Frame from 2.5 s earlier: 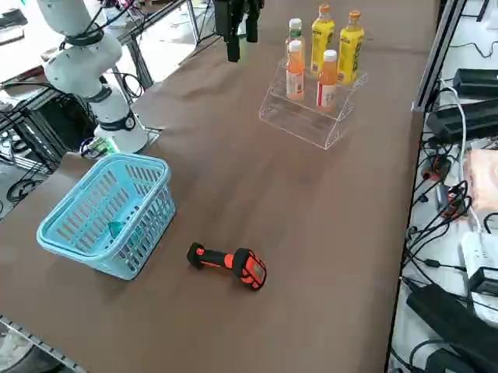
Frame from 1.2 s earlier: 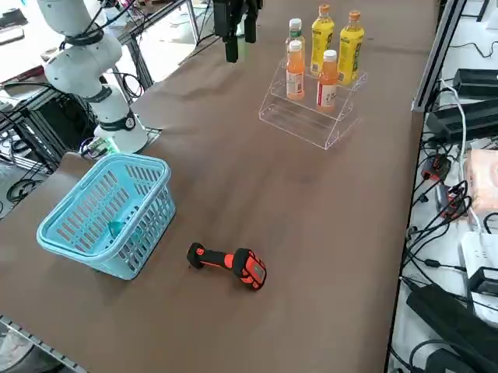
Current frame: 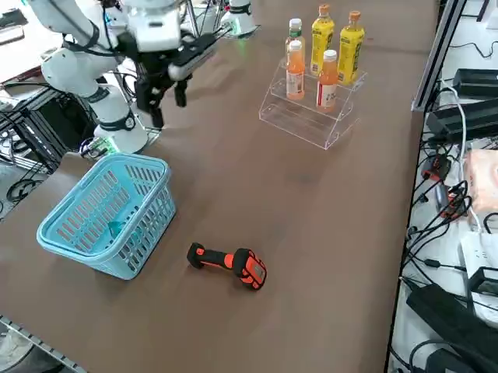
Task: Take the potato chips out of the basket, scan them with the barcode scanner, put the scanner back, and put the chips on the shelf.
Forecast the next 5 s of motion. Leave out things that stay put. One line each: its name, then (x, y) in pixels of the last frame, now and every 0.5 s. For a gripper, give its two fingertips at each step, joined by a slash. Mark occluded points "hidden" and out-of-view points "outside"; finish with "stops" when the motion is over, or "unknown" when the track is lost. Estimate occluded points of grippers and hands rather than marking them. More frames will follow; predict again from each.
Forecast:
gripper: (157, 128)/(181, 107) (120, 163)/(143, 140) (119, 181)/(142, 158) (119, 206)/(142, 183) (108, 226)/(132, 201) (107, 228)/(130, 204) (104, 234)/(128, 211) (106, 239)/(129, 216) (108, 243)/(130, 221) stops

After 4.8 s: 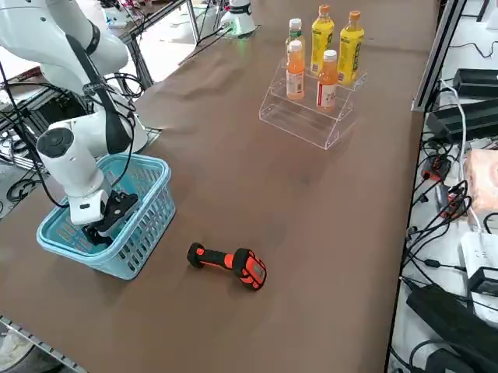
teal potato chips pack: (125, 232) (125, 232) (125, 232) (125, 232) (125, 232) (126, 228) (125, 221) (123, 212) (119, 204) (114, 197) (130, 183)
gripper: (110, 246)/(132, 224) (110, 246)/(132, 224) (112, 246)/(132, 226) (117, 243)/(129, 231) (118, 242)/(128, 232) (118, 239)/(128, 229) (116, 226)/(127, 216) (111, 217)/(122, 206) (106, 211)/(117, 200) (99, 204)/(110, 193) (108, 193)/(118, 181)

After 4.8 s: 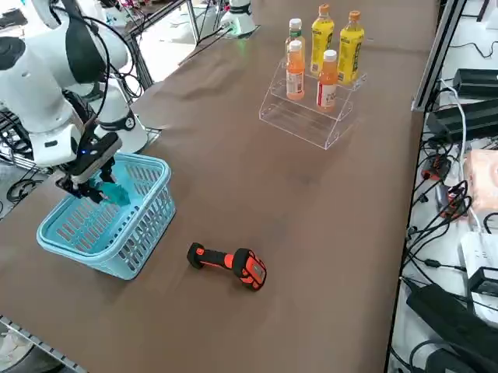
teal potato chips pack: (111, 193) (150, 174) (185, 163) (216, 160) (248, 157) (252, 166) (254, 172) (254, 176) stops
gripper: (99, 199)/(110, 188) (129, 183)/(139, 172) (180, 162)/(188, 152) (213, 157)/(220, 147) (236, 164)/(243, 154) (242, 173)/(248, 163) (242, 178)/(249, 169) (242, 181)/(250, 171) (242, 182)/(250, 171) (241, 183)/(251, 171) (239, 185)/(253, 167)

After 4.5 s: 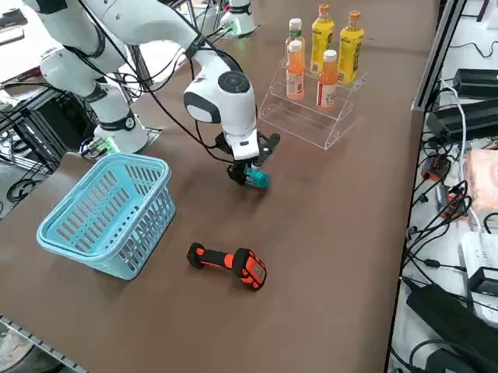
gripper: (241, 183)/(251, 171) (239, 185)/(253, 167) (239, 185)/(253, 166) (241, 185)/(255, 166) (242, 178)/(257, 159) (235, 183)/(250, 163) (208, 218)/(224, 194) (190, 244)/(206, 217) (190, 261)/(204, 233) (194, 274)/(207, 244) (197, 278)/(210, 248)

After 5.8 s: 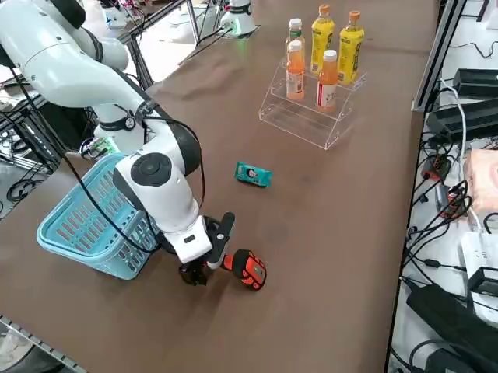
orange and black barcode scanner: (230, 265) (229, 266) (229, 267) (228, 263) (227, 253) (226, 242) (241, 211) (255, 180) (269, 148) (258, 140) (247, 131)
gripper: (203, 283)/(214, 254) (206, 280)/(215, 259) (209, 276)/(215, 263) (210, 276)/(215, 263) (208, 271)/(213, 258) (205, 251)/(211, 238) (220, 212)/(226, 201) (245, 174)/(251, 165) (249, 151)/(256, 144) (234, 138)/(241, 133) (228, 133)/(236, 128)

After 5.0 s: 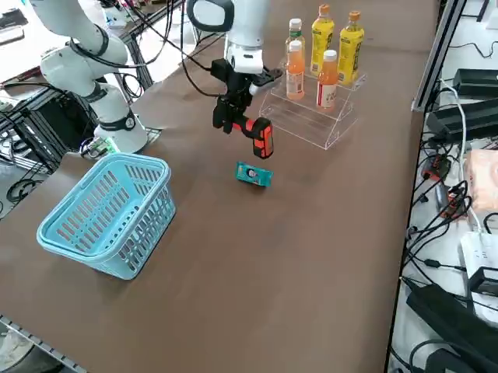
orange and black barcode scanner: (247, 131) (245, 133) (243, 135) (240, 137) (238, 137) (239, 137) (244, 135) (251, 132) (241, 161) (232, 189) (223, 218)
gripper: (228, 133)/(236, 128) (229, 136)/(237, 131) (228, 136)/(235, 132) (222, 139)/(230, 135) (221, 139)/(229, 135) (222, 139)/(230, 135) (227, 134)/(235, 130) (232, 136)/(240, 131) (228, 159)/(235, 151) (215, 190)/(222, 179) (203, 223)/(209, 211)

